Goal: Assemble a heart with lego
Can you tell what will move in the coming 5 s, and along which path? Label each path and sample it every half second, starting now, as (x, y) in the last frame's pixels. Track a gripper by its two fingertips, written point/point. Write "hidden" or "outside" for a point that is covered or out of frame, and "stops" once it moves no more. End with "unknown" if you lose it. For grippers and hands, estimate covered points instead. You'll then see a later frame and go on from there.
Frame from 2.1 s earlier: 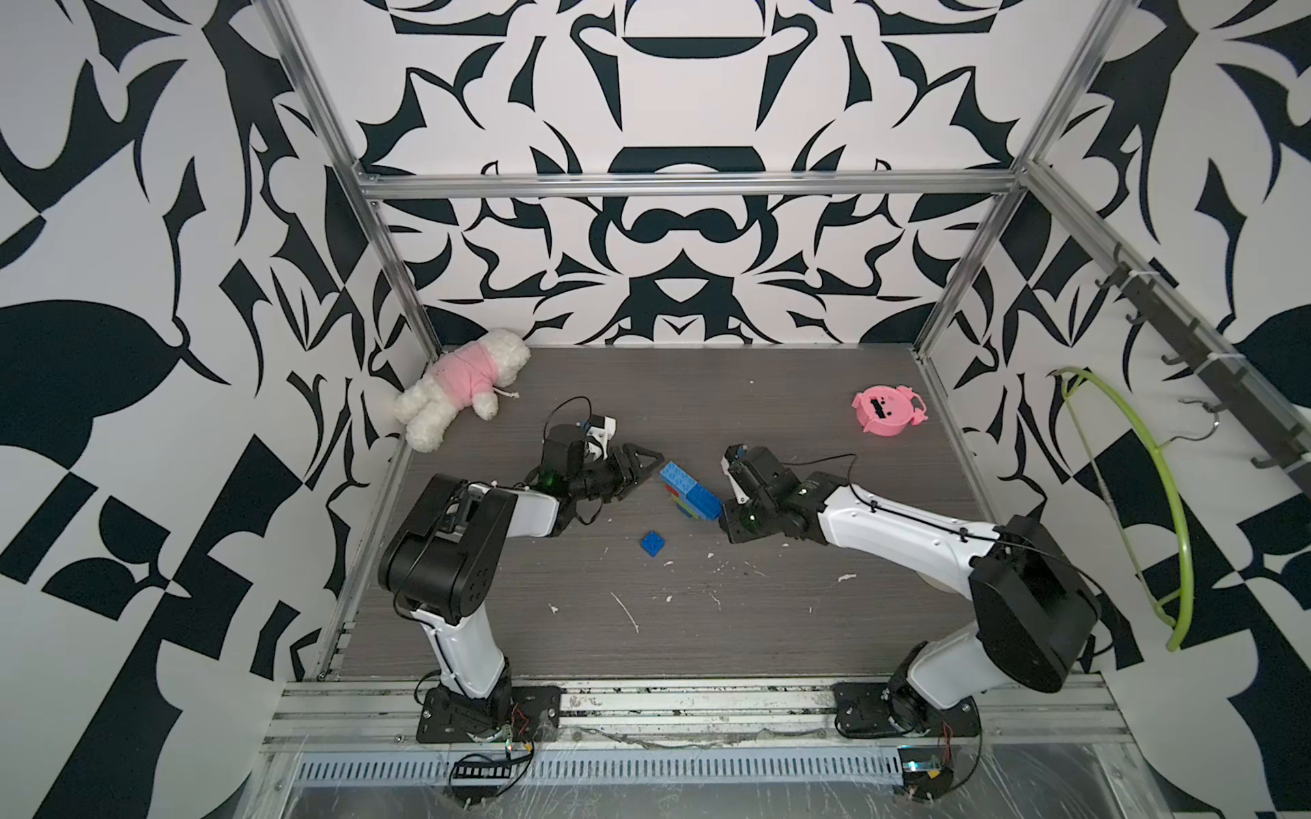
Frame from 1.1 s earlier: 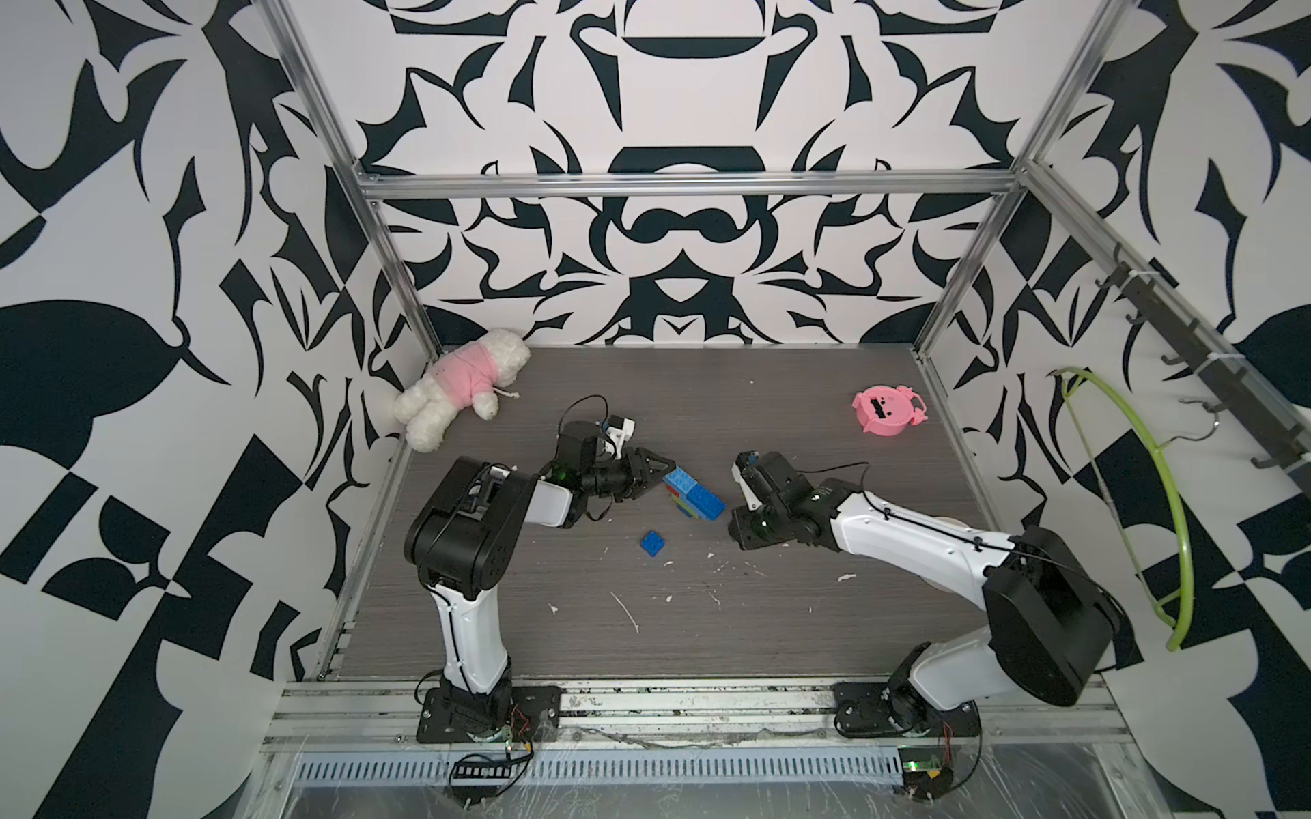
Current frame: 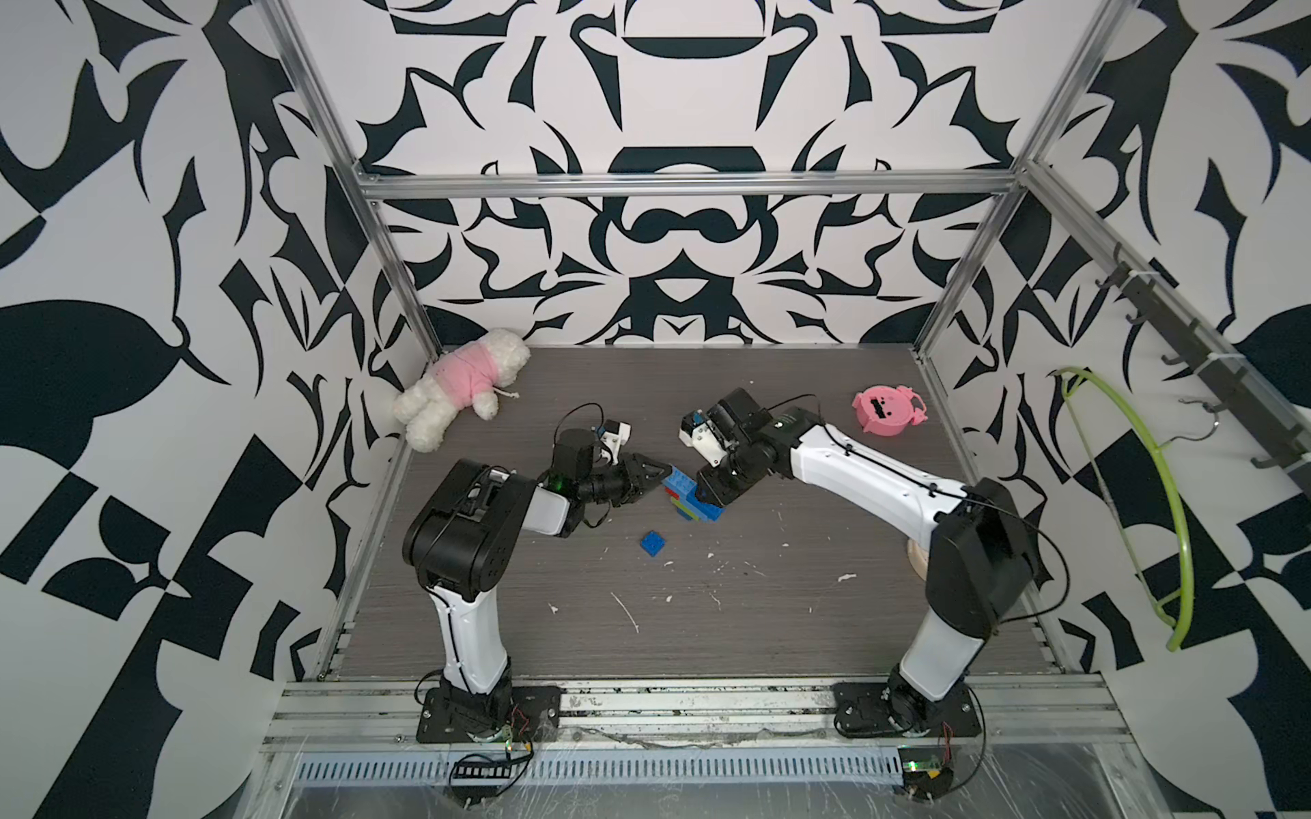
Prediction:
right gripper: (699, 500)/(711, 491) (701, 504)/(715, 495) (705, 493)/(717, 485) (701, 500)/(715, 494) (700, 502)/(714, 496) (698, 505)/(712, 498) (696, 508)/(711, 502) (696, 506)/(710, 499) (682, 512)/(696, 503) (651, 543)/(664, 531) (642, 548)/(657, 536)

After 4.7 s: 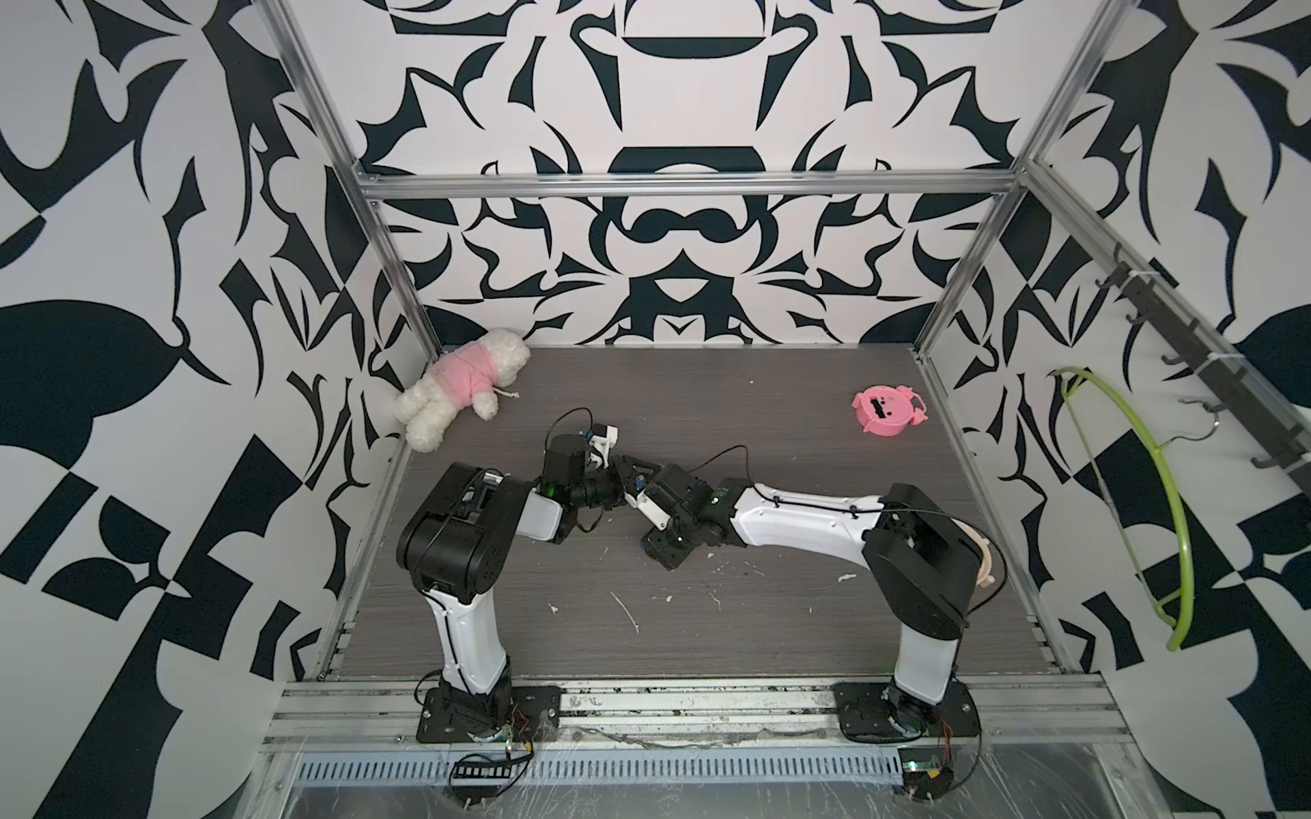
multicolored lego assembly: hidden (688, 491) (688, 491) (702, 507) (731, 532) (731, 532) (737, 536) stops
small blue lego brick: hidden hidden hidden (635, 498) (664, 469) (754, 492) (762, 507) stops
left gripper: (655, 479)/(662, 469) (651, 479)/(657, 469) (649, 479)/(655, 469) (654, 480)/(660, 470) (660, 481)/(666, 471) (696, 487)/(702, 481) (723, 510)/(730, 502) (729, 516)/(735, 508) stops
right gripper: (643, 549)/(658, 536) (642, 547)/(656, 536) (641, 547)/(655, 536) (635, 522)/(647, 509) (660, 477)/(670, 463) (750, 500)/(756, 484) (756, 515)/(764, 499) stops

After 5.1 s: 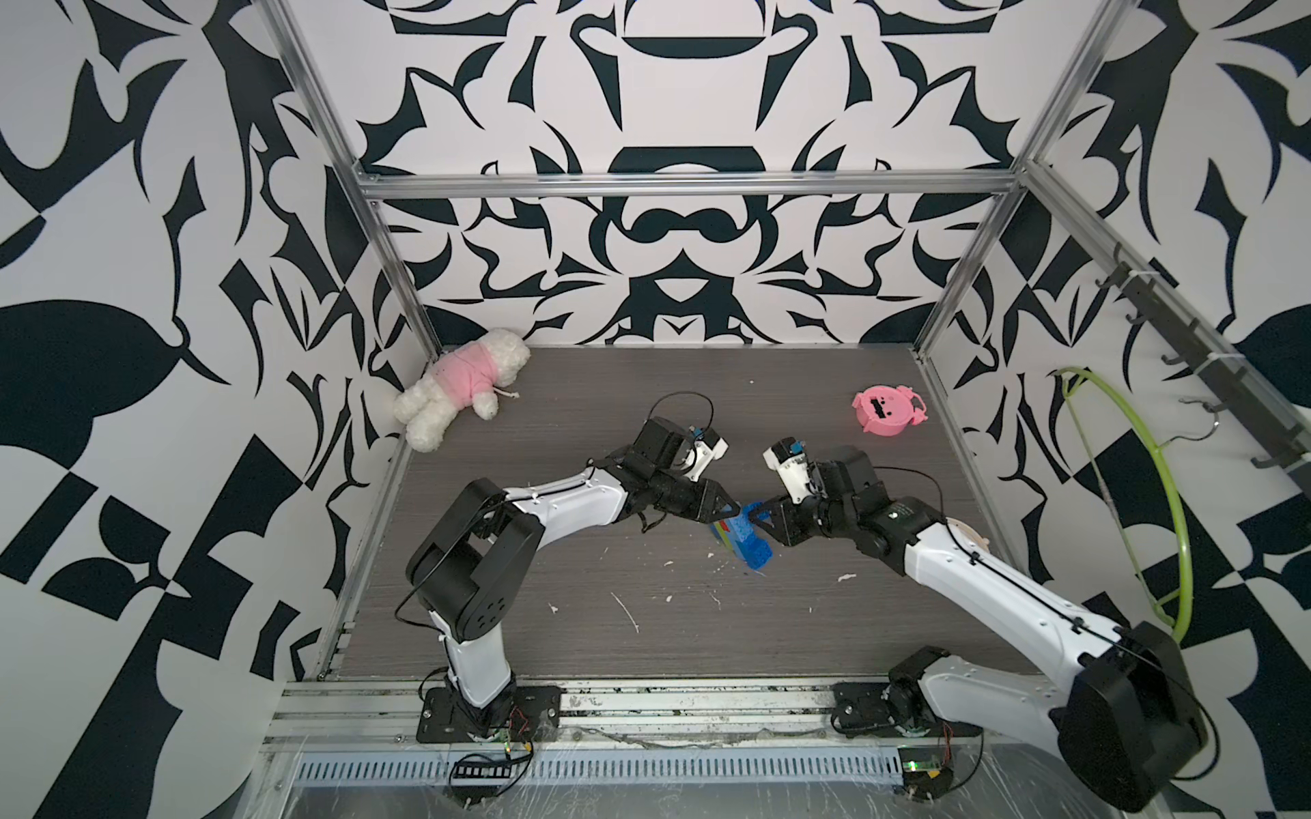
multicolored lego assembly: (742, 538) (742, 538) (740, 536) (737, 531) (734, 527) (727, 520) stops
small blue lego brick: (758, 514) (754, 534) (748, 524) (745, 518) (742, 512) (726, 490) (715, 498) (713, 498) stops
left gripper: (733, 516)/(742, 508) (733, 516)/(742, 508) (731, 514)/(740, 506) (726, 509)/(734, 501) (721, 504)/(728, 496) (707, 496)/(711, 489) (700, 493)/(705, 487) stops
right gripper: (754, 522)/(762, 506) (750, 541)/(760, 526) (744, 532)/(754, 518) (741, 527)/(751, 513) (738, 522)/(748, 508) (722, 497)/(732, 484) (712, 504)/(723, 492) (709, 504)/(720, 492) (706, 499)/(718, 488) stops

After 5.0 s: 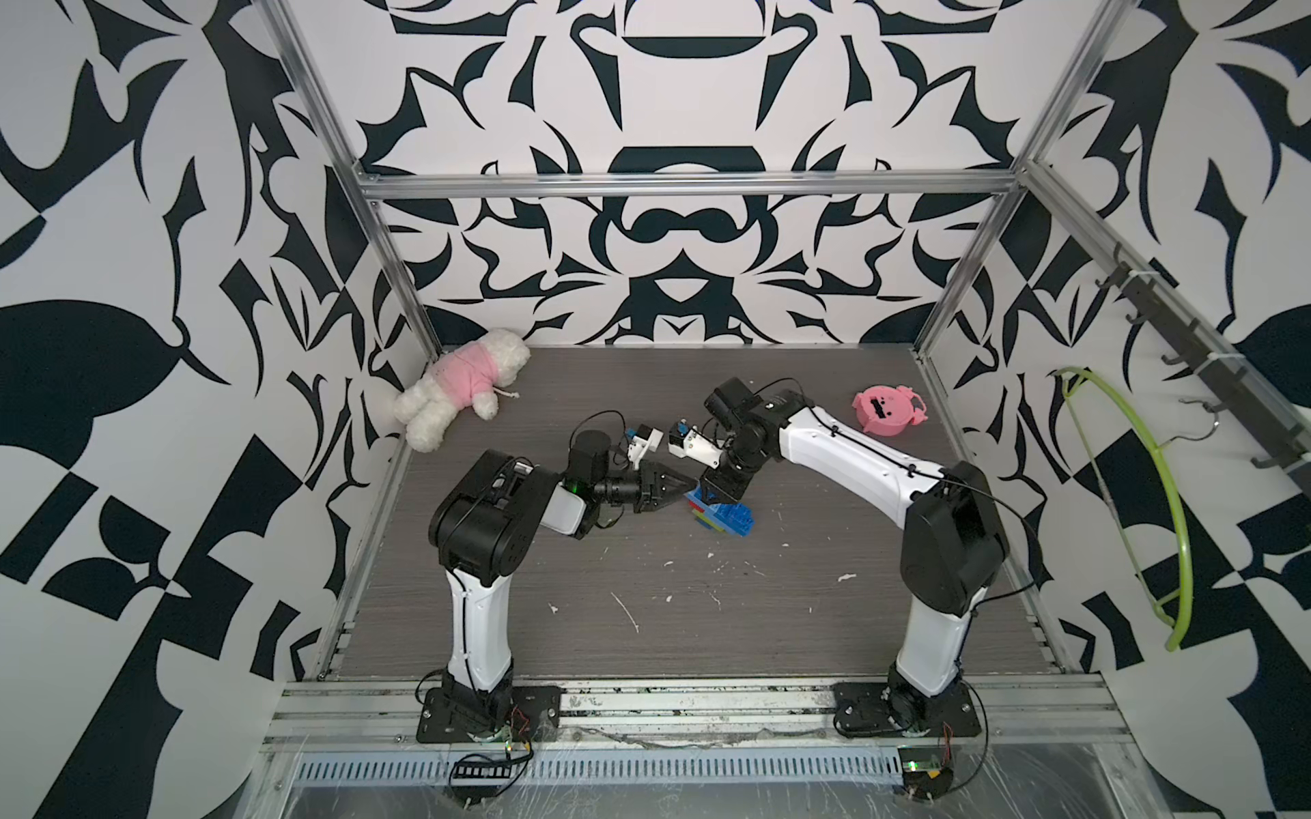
multicolored lego assembly: (721, 512) (719, 512) (717, 511) (709, 500) (690, 491) (686, 485) (680, 481) stops
small blue lego brick: (707, 491) (703, 489) hidden (694, 481) (672, 473) (666, 469) (659, 478) (652, 486) stops
left gripper: (692, 489)/(699, 483) (690, 490)/(696, 484) (687, 494)/(693, 484) (674, 495)/(682, 477) (655, 493)/(662, 469) (651, 495)/(649, 467) (626, 495)/(629, 473) (601, 495)/(609, 478) (557, 479)/(547, 452) (544, 494)/(534, 463) (533, 506)/(523, 471)
right gripper: (701, 498)/(713, 487) (694, 497)/(708, 489) (696, 498)/(710, 490) (711, 471)/(723, 463) (715, 479)/(727, 469) (717, 483)/(727, 473) (701, 469)/(709, 458) (684, 454)/(691, 442) (707, 438)/(713, 424) (762, 471)/(765, 448) (814, 503)/(814, 472)

